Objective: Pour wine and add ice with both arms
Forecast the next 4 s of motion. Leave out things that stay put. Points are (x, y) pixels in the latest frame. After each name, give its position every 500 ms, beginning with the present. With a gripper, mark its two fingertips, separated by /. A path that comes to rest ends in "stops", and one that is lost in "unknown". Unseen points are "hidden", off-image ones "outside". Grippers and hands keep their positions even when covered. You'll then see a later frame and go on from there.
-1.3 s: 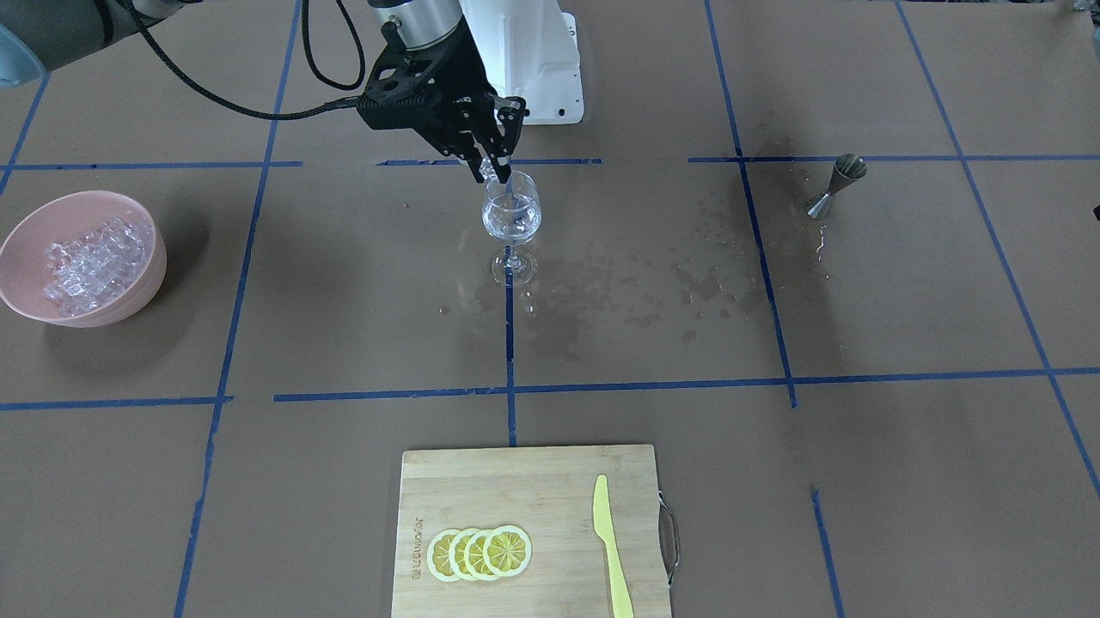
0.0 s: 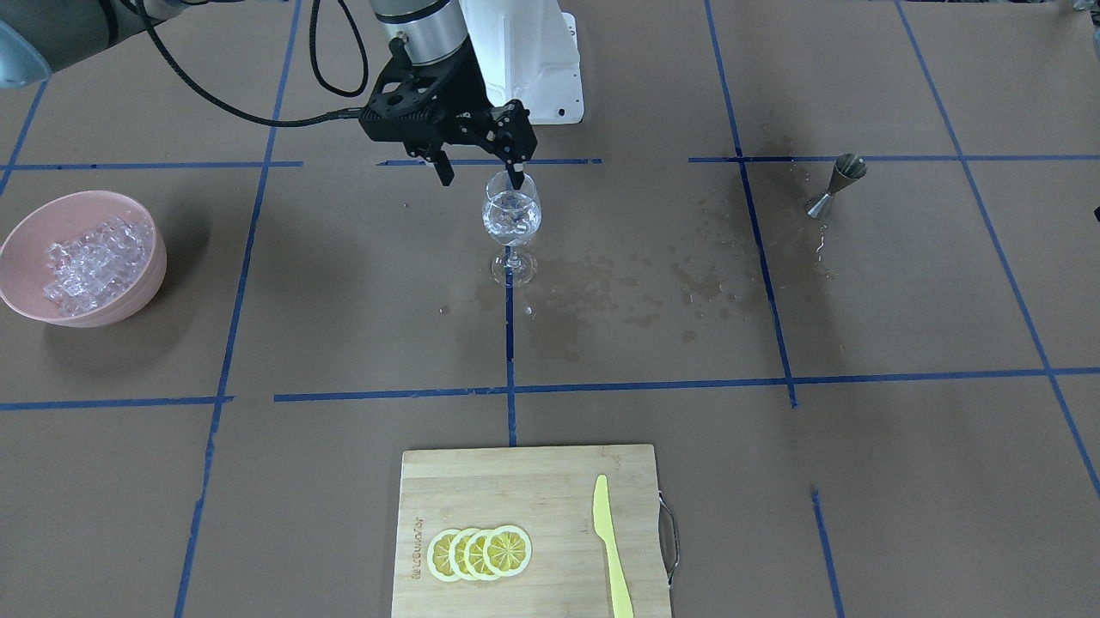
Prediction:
robot's right gripper: (529, 192)/(465, 189) (381, 234)/(311, 231) (110, 272)/(25, 275) outside outside outside outside outside outside

